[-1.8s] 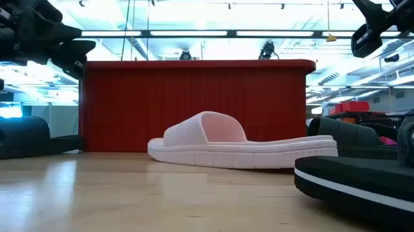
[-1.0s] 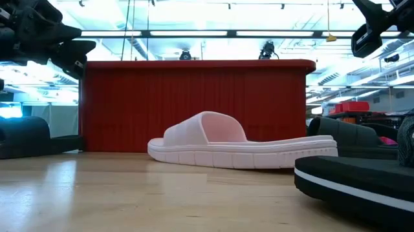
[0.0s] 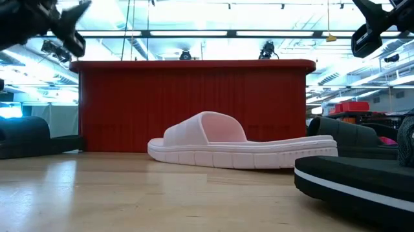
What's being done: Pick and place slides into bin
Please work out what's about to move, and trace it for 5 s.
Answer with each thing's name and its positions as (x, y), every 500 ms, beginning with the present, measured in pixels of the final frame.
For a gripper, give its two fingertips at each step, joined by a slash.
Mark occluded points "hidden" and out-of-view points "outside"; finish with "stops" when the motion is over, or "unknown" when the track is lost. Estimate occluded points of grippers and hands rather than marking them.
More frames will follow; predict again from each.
robot's left gripper: (92, 3)/outside outside outside outside outside outside outside outside outside stops
robot's right gripper: outside outside outside outside outside outside (232, 0)/(239, 23) outside/(358, 36) outside outside outside

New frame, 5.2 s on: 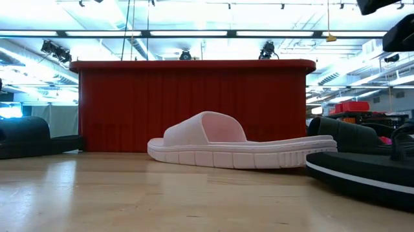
black flip-flop with white stripe: (382, 171) (369, 171) (310, 16) (261, 15) hidden hidden hidden hidden hidden hidden hidden
robot's right gripper: outside (413, 141)/(407, 141) (315, 13)/(315, 14) outside (246, 55)/(247, 55) (241, 101)/(241, 101) (239, 113)/(244, 114) (232, 114)/(240, 115) (229, 114)/(238, 116) (233, 95)/(241, 97) (262, 8)/(267, 17)

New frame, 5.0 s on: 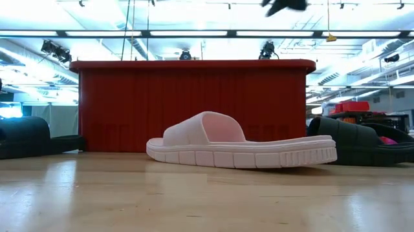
dark slide: (378, 140) (378, 140) (379, 140) (381, 139) (382, 137) (342, 86) (273, 1) (260, 37) hidden hidden hidden
robot's right gripper: (262, 8)/(267, 17) (357, 70)/(368, 71) (375, 131)/(387, 129) (368, 139)/(382, 136) (367, 150)/(370, 149) outside outside (251, 59)/(251, 59) (253, 102)/(253, 102) (252, 104)/(255, 104) (242, 102)/(248, 103)

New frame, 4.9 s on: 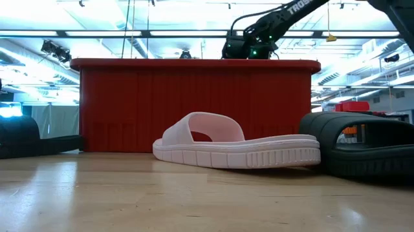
black slide with ribbed strap: (362, 146) (362, 146) (362, 146) (362, 146) (363, 146) (369, 147) (374, 150) (370, 138) (367, 127) (365, 32) hidden
robot's right gripper: (246, 109)/(252, 109) (235, 54)/(240, 57) outside (351, 44)/(324, 63) (320, 106)/(303, 119) (355, 104)/(332, 121) outside (375, 50)/(337, 74) outside/(377, 130) outside outside

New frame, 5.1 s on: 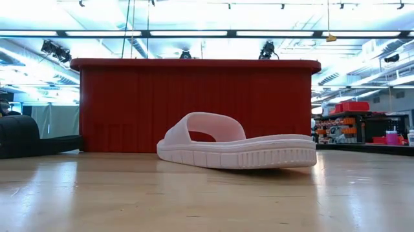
black slide with ribbed strap: (27, 140) (27, 140) (27, 140) (27, 140) (27, 140) (27, 140) (27, 140) (27, 140) (26, 140) (17, 140) (5, 140)
robot's left gripper: outside outside outside outside outside outside (6, 48)/(4, 43) (37, 74)/(28, 71) outside outside outside
robot's right gripper: outside (231, 32)/(231, 33) (221, 97)/(223, 98) (229, 114)/(236, 117) (234, 61)/(242, 68) outside outside outside/(247, 7) outside outside outside

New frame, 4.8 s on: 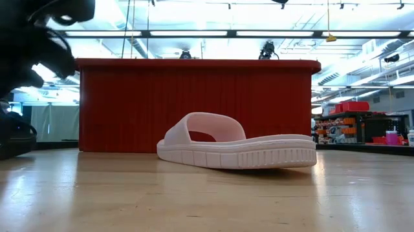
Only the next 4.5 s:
black slide with ribbed strap: (4, 140) (6, 140) (8, 141) (9, 141) (9, 141) (14, 141) (22, 142) (25, 142) (24, 140) (23, 138)
robot's left gripper: outside outside outside outside outside outside outside (25, 106)/outside (29, 122)/(9, 117) (5, 121)/outside

